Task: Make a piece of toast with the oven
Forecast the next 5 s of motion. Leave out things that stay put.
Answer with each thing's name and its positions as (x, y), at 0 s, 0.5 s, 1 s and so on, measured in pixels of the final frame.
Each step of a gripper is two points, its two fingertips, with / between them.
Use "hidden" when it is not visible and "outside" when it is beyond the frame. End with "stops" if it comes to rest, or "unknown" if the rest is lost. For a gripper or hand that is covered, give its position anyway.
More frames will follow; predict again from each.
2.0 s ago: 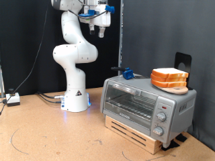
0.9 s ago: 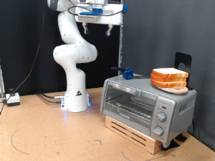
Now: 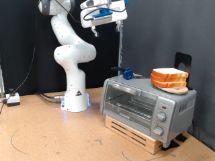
gripper: (99, 36)/(116, 32) (107, 36)/(118, 27) (110, 40)/(122, 32) (114, 45)/(126, 36) (113, 60)/(126, 52) (113, 61)/(126, 53) (112, 64)/(124, 56) (107, 77)/(120, 69) (107, 81)/(120, 73) (104, 88)/(117, 80) (101, 93)/(114, 86)

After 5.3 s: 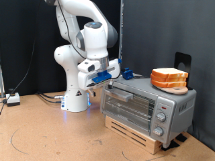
glass oven door with gray handle: (125, 108) (122, 112) (119, 115) (119, 116) (117, 118) (114, 124) (112, 132) (111, 134) stops
gripper: (95, 95)/(109, 89) (83, 104)/(100, 99) (80, 112)/(97, 107) (83, 116)/(100, 109) (80, 118)/(98, 113) (73, 129)/(92, 124) (72, 141)/(91, 137) (79, 143)/(97, 137) (73, 132)/(92, 126) (85, 123)/(102, 112) (99, 106)/(112, 91)

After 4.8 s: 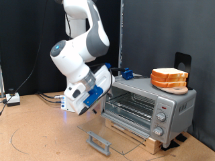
gripper: (95, 113)/(109, 99) (100, 98)/(114, 84) (119, 86)/(126, 70) (128, 72)/(127, 57) (136, 58)/(129, 47) (137, 49)/(127, 41) (141, 37)/(128, 35) (133, 33)/(124, 31) (131, 34)/(121, 31) (128, 42)/(118, 38) (127, 49)/(119, 45)

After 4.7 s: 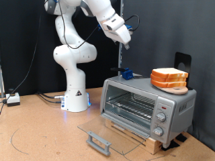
black-handled fork with blue grip block: (128, 73) (128, 73) (128, 73) (128, 73) (128, 73) (128, 73) (128, 73) (128, 73) (129, 68) (129, 64) (128, 60)
gripper: (127, 48)/(118, 44) (127, 52)/(119, 48) (125, 61)/(117, 57) (128, 68)/(119, 63) (129, 72)/(121, 67) (131, 74)/(122, 69) (131, 76)/(123, 71) (129, 76)/(125, 73) (129, 76)/(125, 73) (130, 64)/(126, 62) (128, 62)/(125, 61)

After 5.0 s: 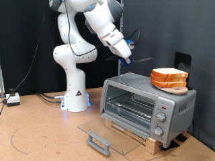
black-handled fork with blue grip block: (128, 60) (113, 61) (106, 62) (106, 67) (110, 69) (118, 70) (128, 72) (133, 71) (137, 70) (141, 70) (145, 68)
gripper: (128, 62)/(125, 61) (113, 63)/(112, 61) (104, 63)/(103, 61) (104, 72)/(104, 70) (107, 72)/(106, 71) (118, 73)/(116, 71) (128, 75)/(126, 73) (134, 74)/(131, 72) (135, 72)/(132, 70) (141, 73)/(137, 71) (146, 71)/(143, 70)

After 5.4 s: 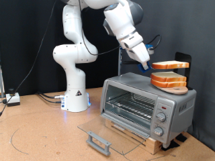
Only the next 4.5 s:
black-handled fork with blue grip block: (146, 66) (138, 65) (127, 65) (111, 65) (94, 64) (90, 76) (82, 90) (86, 97) (100, 97) (110, 95)
slice of bread: (170, 65) (163, 64) (154, 64) (137, 64) (122, 63) (117, 76) (108, 93) (111, 100) (123, 100) (130, 100)
gripper: (145, 68)/(142, 67) (140, 66)/(137, 64) (127, 68)/(125, 66) (108, 68)/(107, 66) (94, 68)/(94, 66) (89, 79)/(90, 77) (81, 94)/(81, 90) (83, 102)/(82, 98) (100, 100)/(98, 98) (111, 97)/(107, 94)

